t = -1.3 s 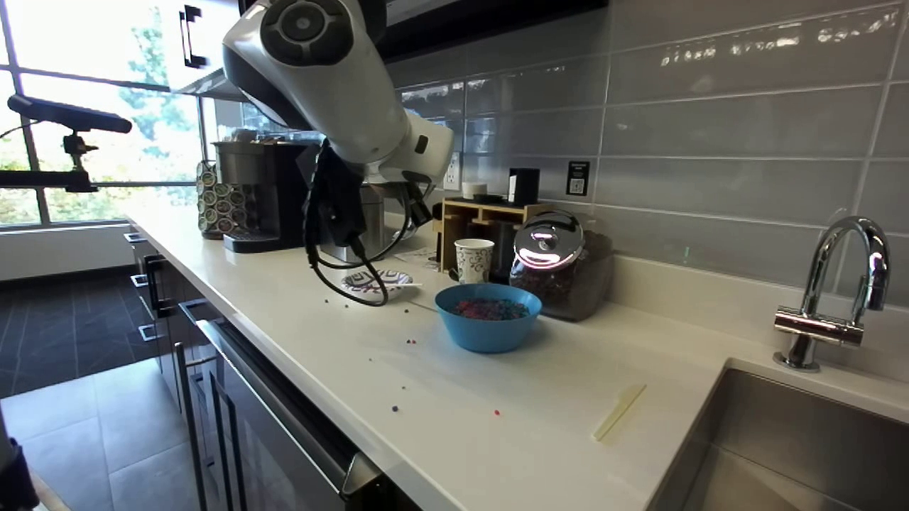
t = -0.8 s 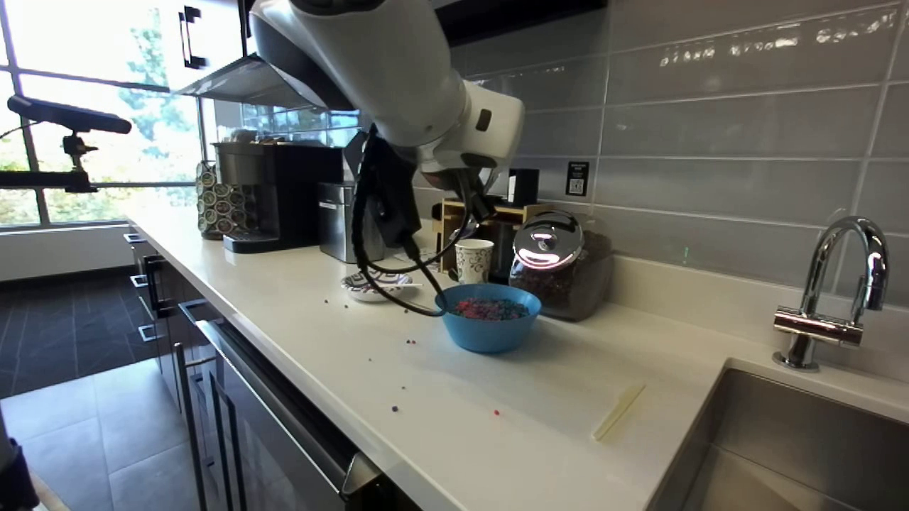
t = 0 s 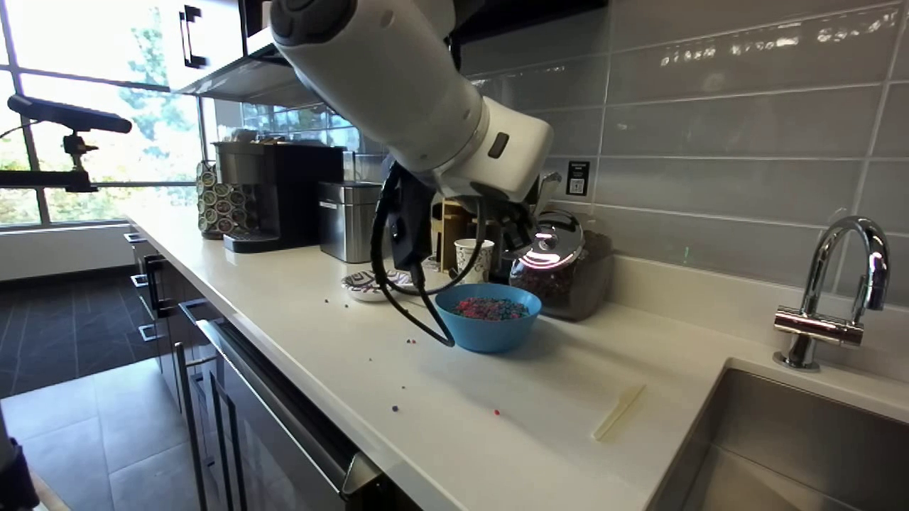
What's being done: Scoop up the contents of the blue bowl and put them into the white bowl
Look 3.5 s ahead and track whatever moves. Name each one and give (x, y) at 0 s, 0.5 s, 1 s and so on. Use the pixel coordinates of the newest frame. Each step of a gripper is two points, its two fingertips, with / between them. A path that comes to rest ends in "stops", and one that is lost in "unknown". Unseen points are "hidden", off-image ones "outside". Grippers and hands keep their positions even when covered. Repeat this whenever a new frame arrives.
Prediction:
metal spoon: (534, 209) (517, 253) (514, 278) (521, 286) (520, 296) (521, 301) (522, 305) (513, 314)
gripper: (531, 230)/(531, 229) (517, 265)/(517, 265) (517, 288)/(517, 288) (519, 295)/(519, 295) (519, 306)/(516, 294) (521, 311)/(510, 273) (516, 310)/(498, 268) (496, 301)/(476, 262)

